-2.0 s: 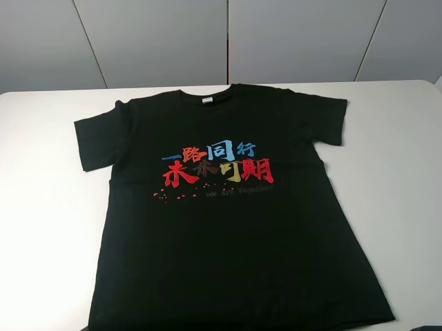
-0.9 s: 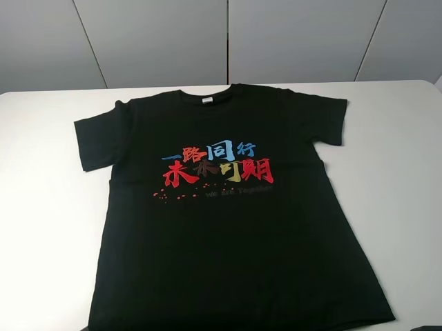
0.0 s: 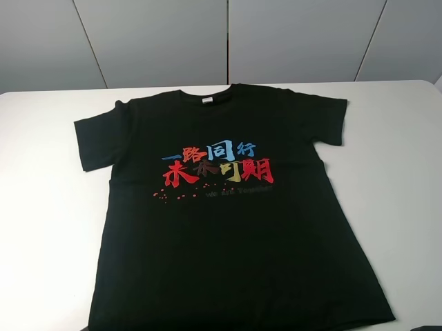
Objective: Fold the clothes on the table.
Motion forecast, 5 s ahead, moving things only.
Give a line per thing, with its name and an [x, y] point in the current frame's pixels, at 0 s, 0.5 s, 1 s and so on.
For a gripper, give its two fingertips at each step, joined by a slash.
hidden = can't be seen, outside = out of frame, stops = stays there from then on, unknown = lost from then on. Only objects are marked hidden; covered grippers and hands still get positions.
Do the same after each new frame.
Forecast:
left gripper: outside outside [1, 77]/[8, 63] [101, 156]/[109, 149] [108, 171]/[115, 157] [116, 185]/[120, 165] [123, 200]/[126, 174] [118, 191]/[121, 180] stops
right gripper: outside outside [401, 81]/[396, 68] [327, 144]/[321, 135] [321, 146]/[315, 138] [315, 148]/[309, 140] [309, 150]/[303, 143] [308, 150]/[302, 142] [303, 160]/[299, 148] [298, 172]/[296, 155] [298, 183]/[297, 164]

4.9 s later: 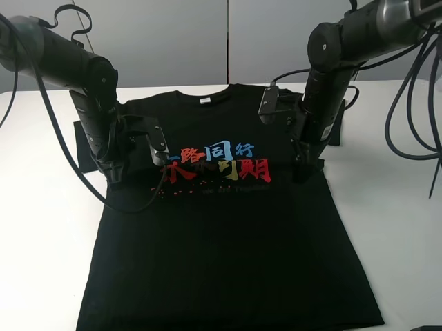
black printed T-shirt: [221, 212] [221, 212] [221, 212] [221, 207] [224, 182] [227, 122] [222, 58] [221, 74] [221, 104] [221, 133] [218, 157]
left gripper: [116, 189]/[119, 183] [116, 189]/[119, 183] [116, 189]/[119, 183] [120, 184]/[123, 178] [128, 161]/[131, 155] [135, 133]/[139, 128] outside outside outside [104, 148]/[110, 141] [87, 182]/[94, 174]
right gripper: [298, 183]/[297, 163] [298, 181]/[296, 167] [297, 179]/[296, 172] [296, 173]/[294, 167] [295, 148]/[293, 142] [296, 117]/[292, 112] outside outside outside [340, 164]/[335, 156] [339, 185]/[334, 177]

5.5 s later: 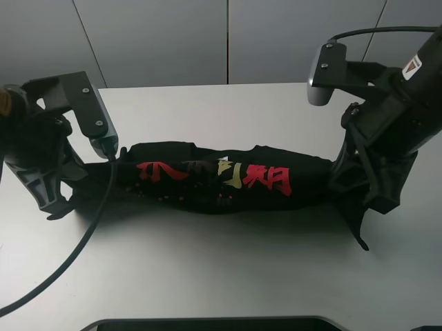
black printed T-shirt: [215, 181] [219, 177] [222, 176] [224, 174] [224, 179] [224, 179] [224, 179] [224, 179] [223, 179] [223, 177] [216, 170]
left gripper: [71, 214]/[78, 206] [102, 195]/[107, 188] [123, 183]/[127, 176] [133, 171]/[137, 162] [126, 160]/[135, 137] [96, 165]/[126, 156] [87, 175]/[124, 171] [90, 181]/[126, 177] [90, 181]/[126, 177] [89, 179]/[126, 177] [89, 177]/[126, 177]
right gripper: [338, 205]/[332, 197] [335, 203]/[330, 194] [321, 193]/[317, 185] [308, 181]/[304, 173] [305, 165]/[305, 148] [317, 162]/[351, 156] [318, 170]/[365, 169] [311, 186]/[354, 183] [308, 191]/[344, 187] [313, 187]/[332, 184] [295, 157]/[303, 158]

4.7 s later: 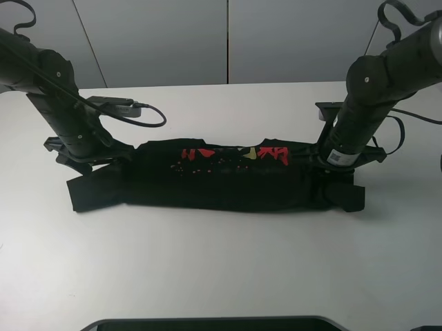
black printed T-shirt: [223, 176] [211, 166] [195, 161] [176, 167] [166, 173] stops
left gripper: [89, 177]/[126, 177] [89, 177]/[126, 177] [94, 162]/[131, 162] [102, 125]/[141, 127] [102, 102]/[141, 104] [105, 104]/[143, 108] [130, 121]/[168, 130] [139, 147]/[174, 158] [121, 155]/[153, 166] [85, 128]/[118, 139] [45, 89]/[80, 102]
right gripper: [316, 183]/[325, 182] [278, 137]/[285, 140] [238, 116]/[245, 120] [196, 131]/[203, 135] [159, 141]/[175, 151] [157, 137]/[198, 155] [254, 140]/[296, 136] [298, 139]/[341, 128] [302, 139]/[345, 128] [309, 130]/[355, 118] [322, 115]/[372, 102]

